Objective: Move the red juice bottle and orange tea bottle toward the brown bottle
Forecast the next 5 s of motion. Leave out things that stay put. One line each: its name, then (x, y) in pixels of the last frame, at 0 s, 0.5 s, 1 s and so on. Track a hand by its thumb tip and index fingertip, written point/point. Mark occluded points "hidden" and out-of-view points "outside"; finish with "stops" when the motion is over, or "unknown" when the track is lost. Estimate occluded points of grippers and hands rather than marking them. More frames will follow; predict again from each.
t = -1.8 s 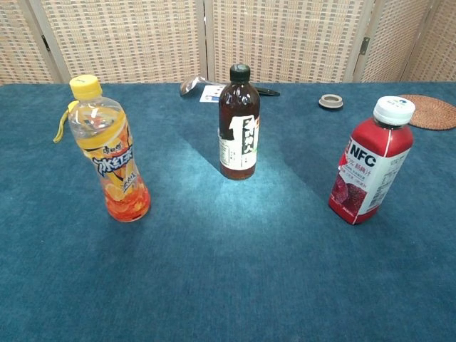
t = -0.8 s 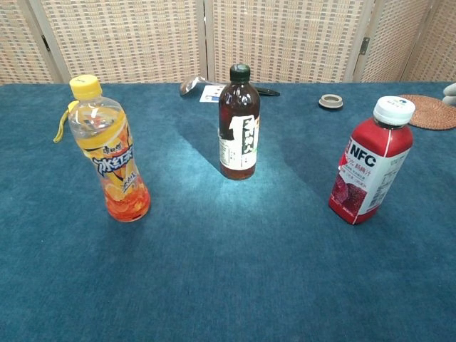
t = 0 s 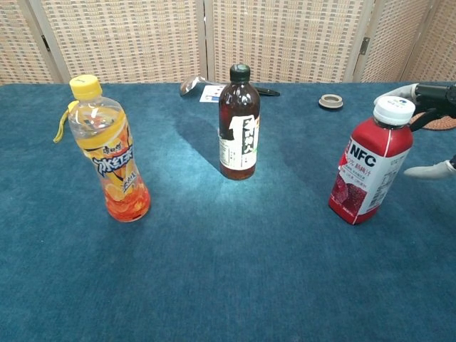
red juice bottle: (370, 163) (370, 163) (370, 162) (375, 146) (381, 116) (361, 116) (345, 120) (338, 126) (335, 128) stops
right hand: (405, 172)/(375, 102) (386, 179)/(356, 117) (373, 185)/(348, 135) (373, 171)/(355, 125) (377, 141)/(361, 99) (357, 136)/(344, 99) (341, 139)/(329, 102) (335, 145)/(321, 102) (336, 146)/(325, 92) (357, 138)/(344, 66) outside

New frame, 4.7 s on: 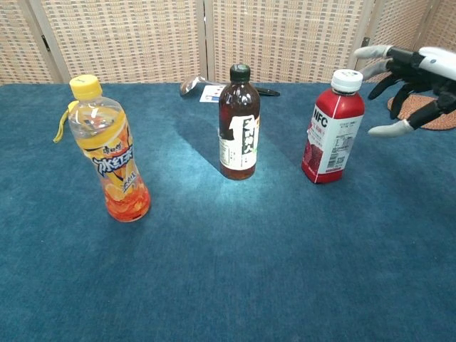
orange tea bottle: (110, 150) (110, 150) (110, 150) (110, 150) (110, 150) (110, 150) (109, 151) (114, 146) (127, 125) (139, 104) (145, 103)
left hand: outside outside outside (36, 193)/(56, 119) (75, 178)/(88, 117) (111, 165)/(123, 119) (122, 157)/(134, 127) (133, 144)/(141, 122) (149, 121)/(150, 99) (163, 100)/(157, 80) (168, 100)/(160, 80)

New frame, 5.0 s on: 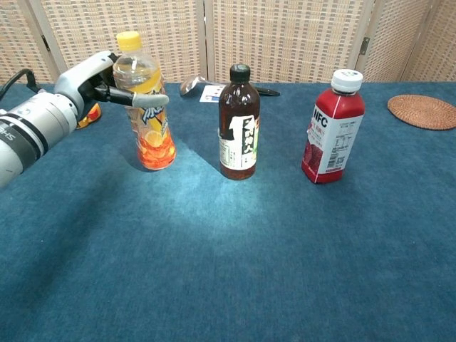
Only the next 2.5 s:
orange tea bottle: (145, 103) (141, 110) (142, 114) stops
left hand: (168, 100)/(160, 80) (165, 109)/(159, 85) (167, 116)/(162, 90) (167, 127)/(159, 91) (161, 135)/(148, 89) (121, 142)/(115, 85)

